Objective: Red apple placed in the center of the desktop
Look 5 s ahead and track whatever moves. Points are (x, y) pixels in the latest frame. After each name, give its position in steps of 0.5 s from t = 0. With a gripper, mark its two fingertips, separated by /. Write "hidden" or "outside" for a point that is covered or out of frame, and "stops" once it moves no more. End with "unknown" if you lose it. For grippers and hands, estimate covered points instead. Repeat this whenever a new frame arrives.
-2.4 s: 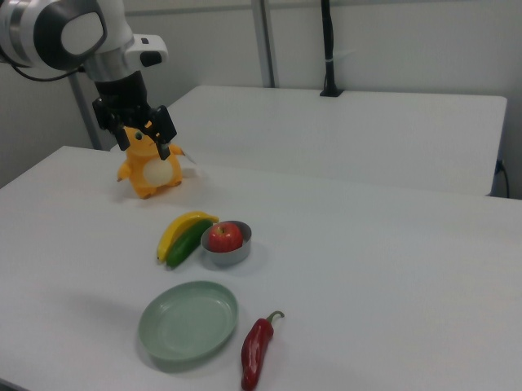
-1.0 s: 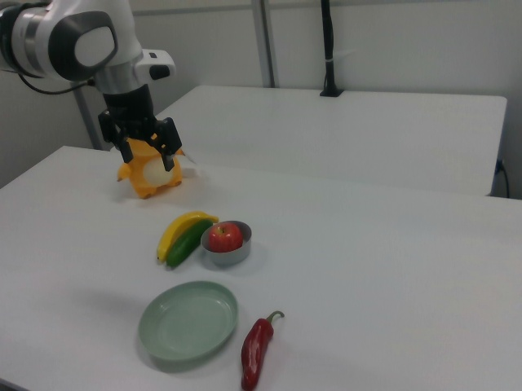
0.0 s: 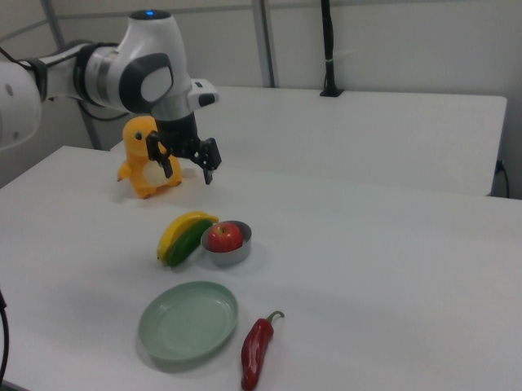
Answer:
red apple: (225, 239) (225, 239) (225, 239) (225, 239) (225, 239) (224, 239) (224, 237) (223, 235) (214, 203) (202, 197) (189, 209)
gripper: (207, 182)/(170, 176) (223, 196)/(188, 195) (232, 214)/(197, 214) (238, 229)/(203, 231) (241, 236)/(206, 239) (242, 241)/(208, 244) (240, 242)/(211, 245) (241, 237)/(212, 241) (237, 206)/(208, 210) (212, 173)/(180, 176) (181, 174)/(147, 174)

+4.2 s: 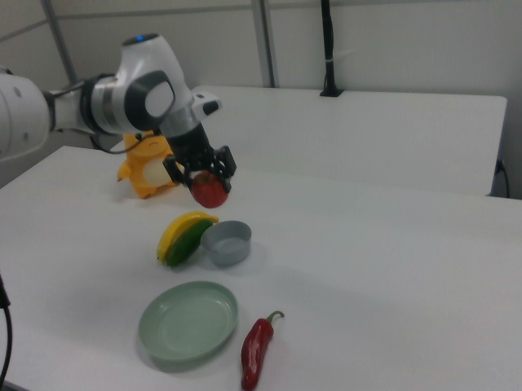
red apple: (210, 189) (197, 202) (184, 215) (172, 227) (192, 239) (212, 251) (228, 262) (228, 265) stops
gripper: (227, 191)/(197, 195) (197, 166)/(164, 168) (178, 191)/(143, 189) (193, 235)/(159, 231) (228, 243)/(197, 239) (245, 256)/(216, 253) (245, 266)/(216, 264) (243, 270)/(214, 268) (245, 269)/(210, 266) (242, 245)/(207, 242) (209, 182)/(175, 175)

